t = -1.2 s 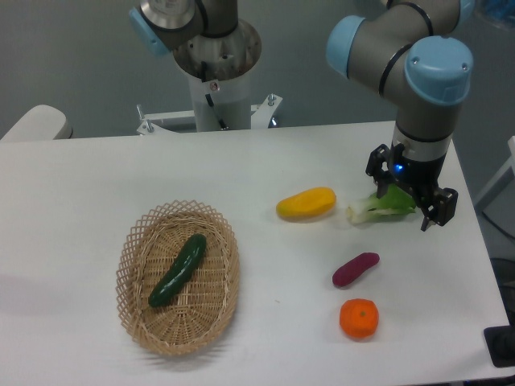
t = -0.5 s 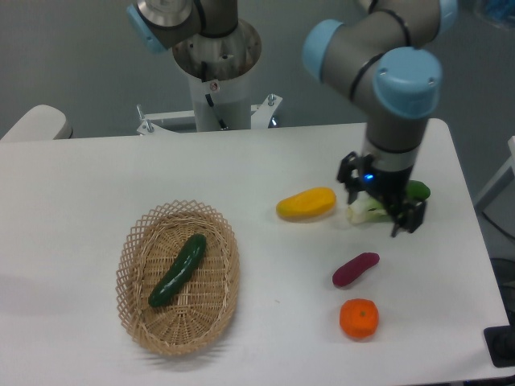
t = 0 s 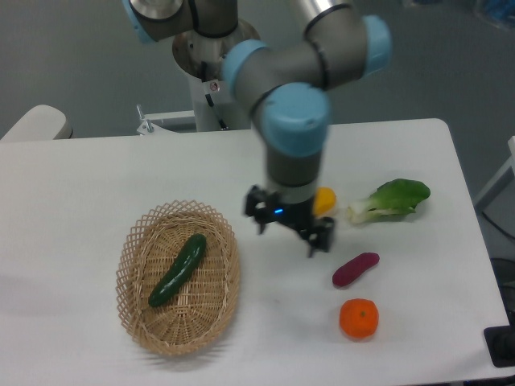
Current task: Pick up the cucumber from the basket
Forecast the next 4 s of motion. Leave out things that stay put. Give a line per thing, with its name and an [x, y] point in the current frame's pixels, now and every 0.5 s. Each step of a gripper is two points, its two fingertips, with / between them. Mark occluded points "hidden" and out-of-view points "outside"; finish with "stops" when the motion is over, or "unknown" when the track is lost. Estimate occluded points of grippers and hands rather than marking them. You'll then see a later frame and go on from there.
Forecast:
green cucumber: [179, 271] [179, 271] [179, 271] [179, 271] [183, 273] [202, 279] [254, 269] [313, 254] [360, 242]
gripper: [310, 253]/[264, 232] [231, 264]/[186, 252] [206, 279]/[167, 263] [201, 281]/[163, 265] [188, 280]/[178, 276] [194, 290]/[186, 286] [269, 281]/[260, 276] [342, 259]/[334, 253] [367, 246]/[359, 240]

